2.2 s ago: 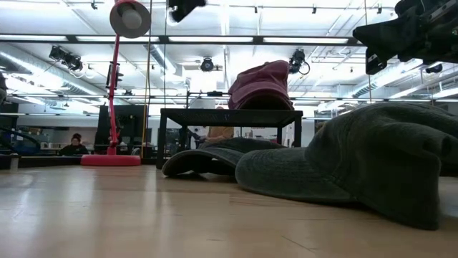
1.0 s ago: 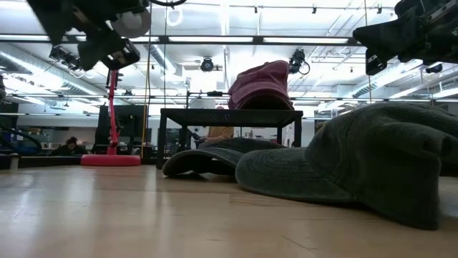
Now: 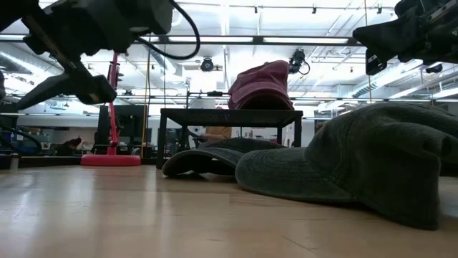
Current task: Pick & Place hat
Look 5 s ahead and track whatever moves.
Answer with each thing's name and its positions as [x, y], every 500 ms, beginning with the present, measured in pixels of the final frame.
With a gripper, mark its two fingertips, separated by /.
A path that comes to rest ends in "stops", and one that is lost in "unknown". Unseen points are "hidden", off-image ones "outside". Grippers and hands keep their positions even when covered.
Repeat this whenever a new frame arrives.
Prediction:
robot's left gripper: [16, 107]/outside outside outside outside outside outside outside outside [20, 87]/[20, 87] [39, 108]/[19, 84] [33, 116]/outside

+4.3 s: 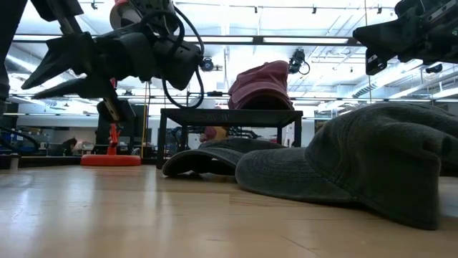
robot's left gripper: [32, 98]/[25, 88] [37, 116]/outside [34, 120]/outside [47, 111]/[4, 70] [13, 110]/outside outside outside outside outside outside outside

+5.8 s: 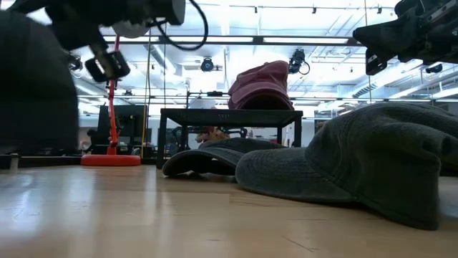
dark green baseball cap: [11, 100] [55, 83] [124, 65] [161, 55] [170, 72] [181, 77] [188, 80] [192, 81] [197, 81] [201, 82] [201, 88]
robot's left gripper: [12, 30]/[3, 19] outside outside outside [171, 24]/[169, 21] [180, 33]/[178, 31] [190, 45]/[189, 44] [196, 61]/[195, 61] [203, 60]/[203, 60] [210, 57]/[209, 57] [211, 73]/[211, 73]

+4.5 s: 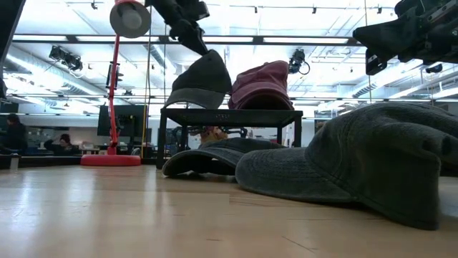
dark green baseball cap: [201, 82] [201, 88] [201, 93] [197, 95] [195, 87] [195, 80] [198, 76] [203, 76] [204, 82] [205, 87] [205, 92]
robot's left gripper: [210, 57]/[209, 57] [211, 73]/[211, 73] [212, 79]/[212, 79] [205, 80]/[205, 80] [203, 67]/[203, 67] [197, 53]/[197, 52] [206, 44]/[207, 43] [210, 51]/[210, 50] [213, 57]/[214, 57] [213, 64]/[213, 64] [211, 75]/[212, 75]

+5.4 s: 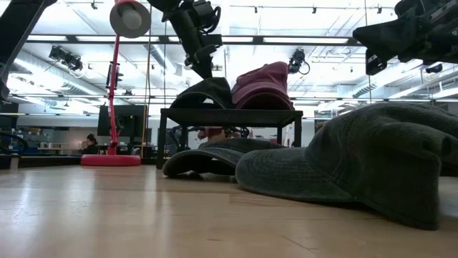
robot's left gripper: [212, 83]/[213, 83] [211, 83]/[213, 83] [202, 82]/[206, 85] [193, 74]/[197, 78] [188, 63]/[191, 61] [205, 48]/[205, 40] [218, 36]/[214, 24] [230, 27]/[221, 12] [216, 10]/outside outside [205, 16]/[187, 7]

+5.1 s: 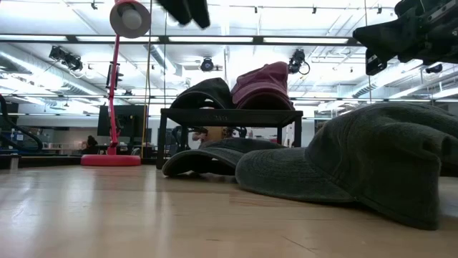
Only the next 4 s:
charcoal baseball cap: [228, 158] [228, 158] [228, 158] [228, 158] [228, 158] [228, 158] [226, 154] [224, 148] [223, 145]
faded grey-green baseball cap: [365, 163] [365, 163] [365, 163] [365, 163] [365, 163] [365, 163] [369, 164] [375, 165] [379, 166]
robot's left gripper: [205, 24]/[186, 18] [196, 81]/[181, 93] [187, 117]/[176, 139] [184, 125]/[175, 148] [195, 139]/[186, 166] [202, 142]/[196, 170] [199, 154]/[197, 163] [200, 144]/[199, 148] [195, 108]/[195, 109]

